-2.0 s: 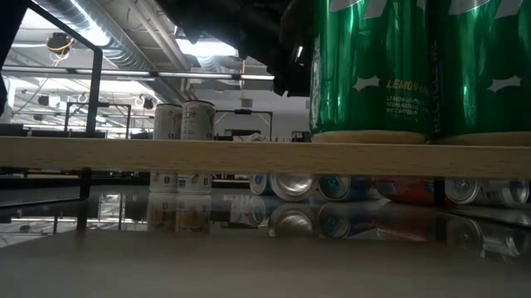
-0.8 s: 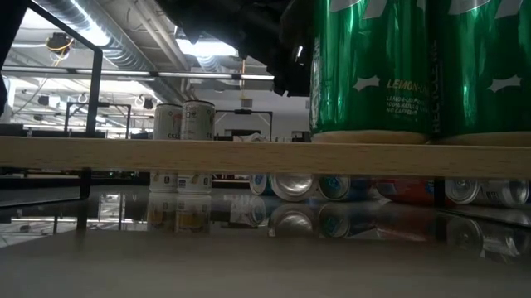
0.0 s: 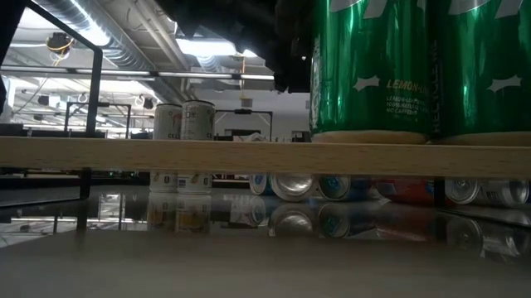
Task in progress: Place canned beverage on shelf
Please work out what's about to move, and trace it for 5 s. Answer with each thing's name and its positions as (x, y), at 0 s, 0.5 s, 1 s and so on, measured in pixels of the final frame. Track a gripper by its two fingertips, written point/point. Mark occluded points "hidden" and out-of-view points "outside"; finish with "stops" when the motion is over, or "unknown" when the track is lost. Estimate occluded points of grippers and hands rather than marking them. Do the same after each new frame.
green Sprite can: (294, 177) (294, 177) (294, 177) (294, 177) (294, 177) (294, 177) (295, 177) (298, 178) (299, 178) (304, 173) (316, 157)
black robot gripper: (325, 89)/(358, 76) (324, 87)/(357, 71) (313, 72)/(347, 54) (270, 91)/(308, 71) (255, 121)/(297, 95) (261, 139)/(305, 113) (265, 158)/(311, 137) (271, 177)/(318, 159) (276, 186)/(322, 168) (282, 179)/(325, 163) (297, 158)/(335, 145)

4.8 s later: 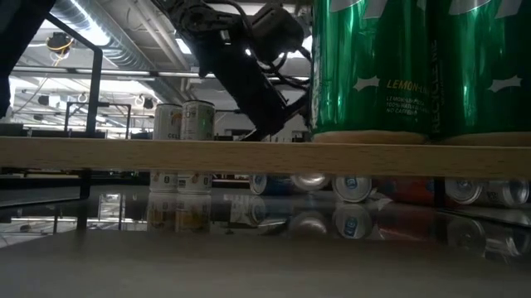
green Sprite can: (311, 166) (323, 142) hidden hidden hidden hidden hidden hidden hidden hidden hidden
black robot gripper: (290, 171)/(331, 156) (306, 138)/(342, 128) (319, 118)/(350, 109) (324, 106)/(353, 99) (325, 102)/(354, 95) (325, 103)/(354, 95) (325, 105)/(354, 98) (324, 105)/(356, 96) (317, 101)/(354, 90) (305, 94)/(343, 82) (292, 84)/(329, 73)

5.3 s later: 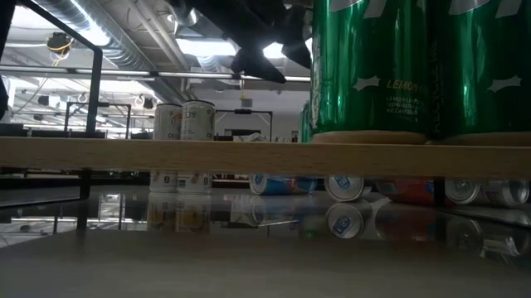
green Sprite can: (320, 137) (315, 154) (314, 158) stops
black robot gripper: (285, 82)/(319, 73) (288, 90)/(317, 79) (289, 94)/(317, 82) (289, 94)/(317, 83) (291, 92)/(319, 80) (295, 85)/(325, 71) (299, 107)/(330, 93) (302, 128)/(335, 115) (305, 148)/(339, 134) (305, 150)/(338, 138) (305, 149)/(335, 138)

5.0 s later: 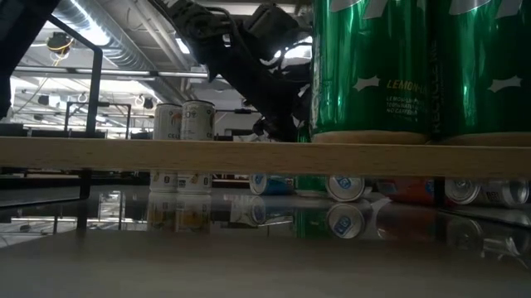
green Sprite can: (317, 158) (318, 120) (311, 86) (302, 73) (262, 60) (223, 29) (232, 41) (247, 50) stops
black robot gripper: (305, 149)/(335, 138) (303, 114)/(335, 103) (295, 79)/(329, 69) (281, 62)/(323, 51) (231, 38)/(293, 32) (179, 7)/(264, 6) (184, 15)/(275, 11) (198, 23)/(290, 17) (204, 23)/(295, 17) stops

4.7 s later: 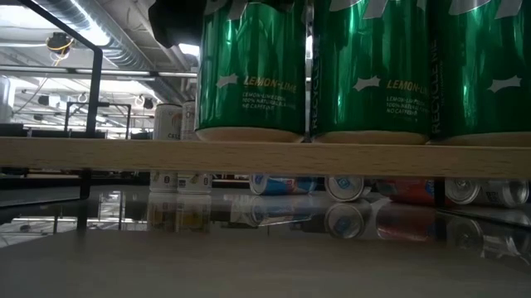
black robot gripper: (203, 23)/(295, 17) (202, 23)/(294, 17) (201, 25)/(294, 18) (200, 25)/(296, 19) (200, 21)/(299, 17) (207, 21)/(298, 16) (216, 20)/(298, 14) (236, 24)/(308, 15) (265, 37)/(328, 25) (282, 74)/(336, 58) (286, 103)/(340, 87)

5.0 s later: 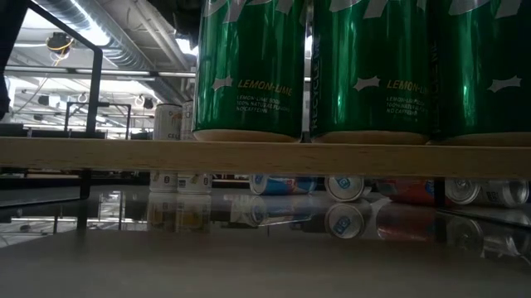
black robot gripper: (286, 103)/(340, 87) (290, 124)/(344, 108) (298, 139)/(349, 125) (304, 154)/(353, 142) (305, 164)/(353, 152) (306, 170)/(353, 158) (310, 177)/(351, 164) (315, 182)/(347, 167) (315, 182)/(345, 168) stops

